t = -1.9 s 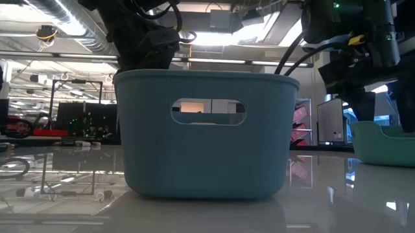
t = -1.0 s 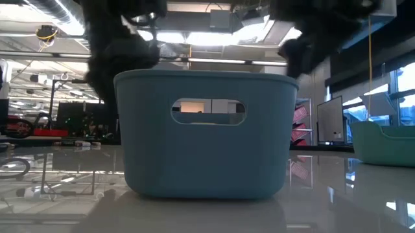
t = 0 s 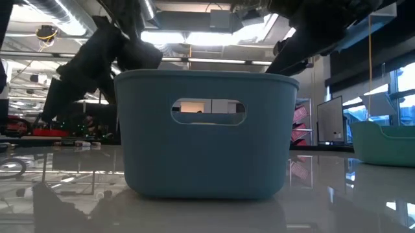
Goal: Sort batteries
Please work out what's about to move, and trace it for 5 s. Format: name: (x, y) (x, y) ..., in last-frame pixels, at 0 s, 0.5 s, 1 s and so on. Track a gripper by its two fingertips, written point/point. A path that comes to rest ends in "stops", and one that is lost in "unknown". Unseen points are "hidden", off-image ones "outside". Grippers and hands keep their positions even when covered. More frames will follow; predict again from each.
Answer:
black and copper battery: (5, 148) (5, 148) (5, 148) (5, 148) (5, 148) (5, 148) (16, 148) (16, 148) (17, 148) (17, 147) (38, 140)
robot's left gripper: (46, 116)/(43, 120) outside outside outside (9, 134)/outside (33, 139)/(12, 141) (32, 140)/(10, 142) (39, 149)/(21, 152) (20, 154)/(5, 157) (15, 154)/(12, 154) (67, 135)/(65, 134)
robot's right gripper: (274, 68)/(263, 83) (294, 61)/(275, 79) (289, 60)/(273, 78) (283, 62)/(271, 78) (283, 61)/(271, 78) (282, 60)/(270, 77) (280, 60)/(270, 77) (280, 61)/(270, 78) (280, 62)/(270, 78) (281, 62)/(270, 78) (292, 51)/(279, 69)

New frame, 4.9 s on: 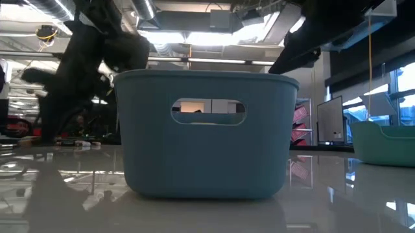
black and copper battery: (38, 140) hidden hidden (202, 25) (202, 29) (201, 30) (188, 52) hidden hidden hidden hidden
robot's left gripper: (52, 141)/(50, 141) (174, 70)/(175, 67) outside outside outside outside (239, 33)/(241, 12) (209, 77)/(214, 59) (195, 94)/(200, 78) (168, 106)/(172, 88) (16, 119)/(14, 117)
robot's right gripper: (284, 57)/(272, 74) (354, 55)/(346, 73) outside outside/(254, 12) outside/(246, 7) (242, 4)/(242, 10) (272, 23)/(272, 28) (386, 100)/(385, 102) outside (410, 131)/(407, 133) (342, 96)/(342, 99)

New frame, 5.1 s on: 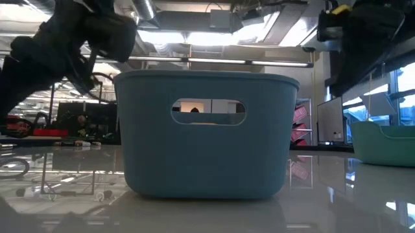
black and copper battery: hidden hidden hidden hidden hidden hidden (99, 127) hidden (236, 6) (238, 6) (240, 7)
robot's left gripper: (0, 111)/outside outside outside/(0, 146) outside outside/(1, 152) (1, 151)/(2, 152) (54, 141)/(55, 141) (195, 70)/(196, 66) (234, 1)/outside (235, 2)/outside (238, 2)/outside
robot's right gripper: (336, 92)/(336, 95) (332, 89)/(332, 93) (329, 87)/(328, 91) (325, 84)/(324, 89) (323, 83)/(323, 88) (322, 82)/(322, 87) (287, 41)/(286, 50) (270, 11)/(268, 23) (253, 6)/(253, 19) outside/(242, 24) outside/(234, 20)

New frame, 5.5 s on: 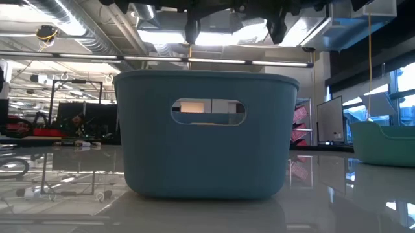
black and copper battery: (241, 8) (243, 5) (292, 69) (385, 102) (399, 119) (397, 123) hidden hidden hidden hidden hidden
robot's left gripper: (239, 1)/outside (233, 24)/(236, 12) (191, 87)/(199, 72) (169, 106)/(180, 94) (168, 105)/(178, 92) (167, 104)/(178, 92) (166, 105)/(177, 92) (124, 111)/(132, 99) (56, 106)/(62, 106) (83, 112)/(92, 115) (89, 123)/(103, 125)
robot's right gripper: (235, 1)/(235, 8) (237, 13)/(237, 17) (291, 72)/(291, 75) (404, 104)/(402, 106) outside outside/(414, 128) (411, 126)/(408, 128) (355, 101)/(353, 107) (303, 68)/(305, 73) (302, 67)/(303, 72) (294, 66)/(297, 68)

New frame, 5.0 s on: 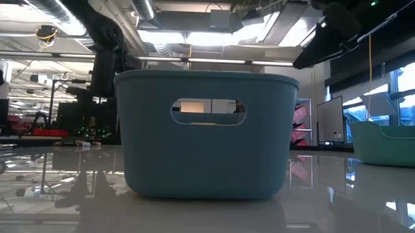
silver battery: (95, 144) (95, 144) (95, 144) (95, 144) (95, 144) (95, 144) (95, 144) (99, 144) (103, 144) (107, 144) (112, 144)
robot's left gripper: (89, 123)/(103, 125) (76, 135)/(83, 139) (73, 135)/(80, 139) (79, 137)/(87, 141) (77, 139)/(85, 143) (77, 140)/(85, 143) (90, 143)/(100, 144) (97, 143)/(110, 143) (99, 143)/(113, 144) (104, 147)/(108, 147) (116, 141)/(117, 141)
robot's right gripper: (294, 66)/(297, 68) (295, 76)/(297, 80) (298, 77)/(299, 82) (301, 77)/(301, 83) (308, 76)/(307, 85) (309, 76)/(308, 85) (312, 73)/(311, 83) (315, 69)/(313, 78) (316, 69)/(314, 78) (331, 60)/(326, 71) (335, 58)/(328, 69)

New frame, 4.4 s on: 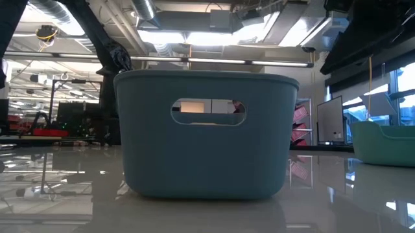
silver battery: (106, 144) (112, 144) hidden (205, 48) hidden hidden hidden hidden hidden hidden hidden
robot's left gripper: (103, 145)/(109, 146) (112, 145)/(113, 145) (144, 114)/(145, 113) (195, 56)/(195, 54) (191, 85)/(191, 81) (191, 111)/(194, 89) (207, 74)/(211, 54) (183, 111)/(188, 106) (154, 96)/(159, 92) (142, 103)/(148, 100) (151, 98)/(157, 94)
robot's right gripper: (328, 62)/(323, 72) (334, 58)/(328, 69) (324, 57)/(321, 67) (315, 46)/(313, 58) (308, 32)/(307, 47) (305, 32)/(304, 46) (301, 33)/(302, 46) (278, 56)/(284, 61) (246, 84)/(252, 90) (235, 127)/(241, 129) (230, 142)/(236, 143)

